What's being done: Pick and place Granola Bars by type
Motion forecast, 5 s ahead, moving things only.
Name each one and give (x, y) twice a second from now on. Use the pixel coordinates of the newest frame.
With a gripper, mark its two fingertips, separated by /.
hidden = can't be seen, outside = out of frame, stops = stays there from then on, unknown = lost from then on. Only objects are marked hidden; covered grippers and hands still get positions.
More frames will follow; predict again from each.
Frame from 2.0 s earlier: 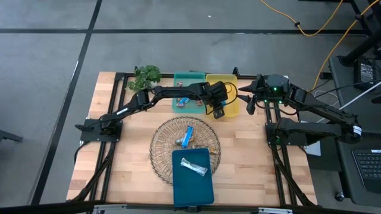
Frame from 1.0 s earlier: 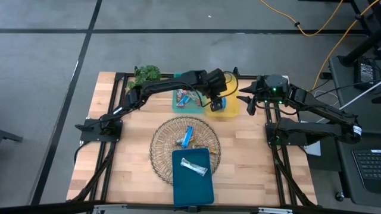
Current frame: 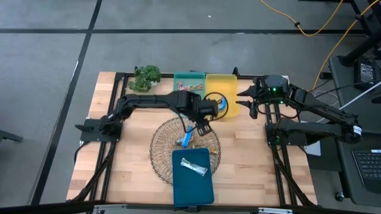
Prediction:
blue-wrapped granola bar: (187, 137) (187, 137) (187, 137) (187, 137) (186, 137) (184, 137) (185, 130) (192, 110) (197, 100) (203, 91) (207, 84)
robot's left gripper: (201, 114)/(204, 121) (189, 123)/(193, 130) (193, 136)/(196, 142) (190, 127)/(194, 133) (188, 129)/(192, 135) (189, 131)/(191, 133) (190, 121)/(192, 122) (199, 96)/(200, 97) (205, 85)/(206, 86) (207, 80)/(208, 81) (209, 79)/(210, 80)
robot's right gripper: (236, 102)/(237, 96) (236, 103)/(236, 97) (236, 103)/(237, 97) (237, 106)/(237, 100) (237, 106)/(237, 100) (237, 106)/(237, 100) (237, 106)/(237, 99) (227, 106)/(225, 100) (217, 102)/(213, 94) (208, 95)/(205, 88) (203, 93)/(200, 87)

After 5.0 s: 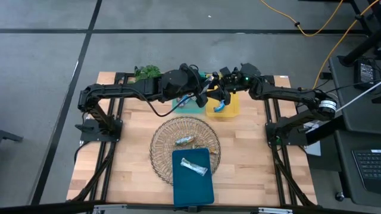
blue-wrapped granola bar: (207, 84) (207, 85) (208, 85) (218, 79) (220, 78) (219, 80) (217, 82) (217, 83) stops
robot's left gripper: (209, 79)/(210, 80) (209, 79)/(210, 81) (203, 79)/(206, 84) (193, 85)/(197, 92) (190, 97)/(193, 103) (194, 102)/(197, 108) (194, 104)/(197, 109) (194, 103)/(197, 108) (192, 104)/(195, 109) (187, 120)/(189, 125) (188, 128)/(189, 134)
robot's right gripper: (203, 93)/(200, 87) (201, 91)/(201, 90) (203, 93)/(202, 92) (211, 87)/(211, 86) (226, 70)/(227, 68) (223, 76)/(224, 74) (219, 85)/(220, 84) (219, 88)/(219, 87) (220, 92)/(222, 88) (221, 93)/(223, 88) (228, 96)/(230, 91)

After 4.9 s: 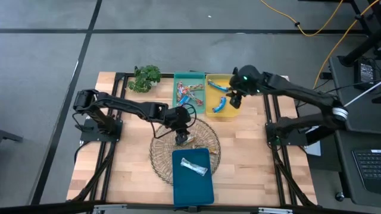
silver and orange granola bar: (185, 141) (185, 141) (185, 141) (185, 140) (187, 135) (192, 123) (198, 104) (204, 84) (209, 84) (213, 86) (212, 85)
robot's left gripper: (188, 127)/(190, 133) (188, 132)/(189, 139) (191, 137)/(192, 143) (190, 137)/(191, 140) (194, 133)/(194, 136) (198, 123)/(199, 125) (208, 100)/(209, 103) (207, 83)/(208, 85) (212, 83)/(213, 85) stops
robot's right gripper: (226, 95)/(228, 90) (229, 97)/(231, 92) (228, 97)/(231, 92) (228, 97)/(231, 91) (228, 98)/(230, 93) (227, 100)/(229, 94) (222, 100)/(223, 94) (216, 97)/(215, 90) (215, 96)/(214, 85) (206, 97)/(205, 86) (204, 101)/(201, 89)

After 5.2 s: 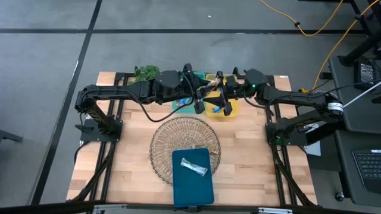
silver and orange granola bar: (212, 84) (212, 86) (211, 88) (218, 106) (224, 123) (221, 149) (201, 158) (195, 169) (191, 176) (189, 180) (189, 181)
robot's left gripper: (214, 82)/(215, 85) (214, 83)/(215, 86) (201, 86)/(203, 94) (194, 89)/(197, 96) (195, 88)/(197, 95) (196, 94)/(199, 100) (196, 98)/(199, 104) (196, 98)/(199, 104) (198, 102)/(200, 108) stops
robot's right gripper: (203, 100)/(201, 90) (202, 96)/(202, 95) (203, 99)/(202, 97) (216, 112)/(216, 110) (223, 132)/(223, 130) (223, 154)/(222, 152) (207, 163)/(206, 161) (203, 175)/(203, 173) (202, 175)/(200, 171) (204, 166)/(202, 158) (211, 146)/(210, 138)

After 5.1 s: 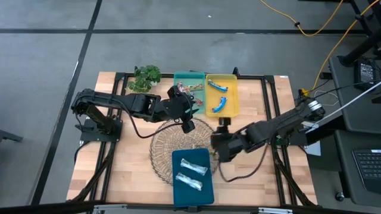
blue and gold granola bar: (205, 150) (205, 150) (205, 150) (205, 150) (205, 150) (206, 150) (211, 140) (213, 125) (213, 123) stops
robot's left gripper: (195, 102)/(198, 109) (190, 102)/(192, 108) (186, 92)/(188, 98) (182, 88)/(185, 93) (178, 84)/(181, 90) (175, 86)/(178, 92) (135, 78)/(138, 84) (139, 103)/(140, 107) (145, 117)/(144, 121) (148, 113)/(148, 118) (151, 114)/(151, 119)
robot's right gripper: (213, 142)/(213, 134) (223, 144)/(221, 137) (219, 150)/(217, 139) (215, 151)/(214, 141) (212, 156)/(210, 146) (212, 152)/(211, 147) (218, 141)/(219, 138) (219, 129)/(220, 126) (218, 126)/(219, 123) (217, 126)/(218, 123) (216, 128)/(216, 125)

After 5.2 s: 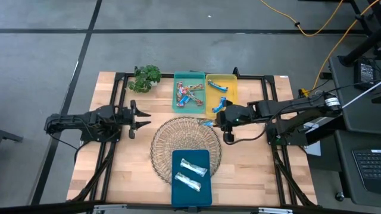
blue and gold granola bar: (209, 123) (212, 133) (213, 139) (204, 148) (196, 158) (189, 164) (188, 167) (188, 164) (188, 161) stops
robot's right gripper: (214, 126)/(214, 123) (218, 135)/(217, 131) (221, 141)/(220, 136) (217, 148)/(215, 144) (207, 155)/(205, 152) (198, 159)/(195, 156) (197, 164)/(195, 161) (197, 159)/(195, 156) (196, 160)/(192, 154) (191, 141)/(186, 134) (195, 135)/(192, 127)

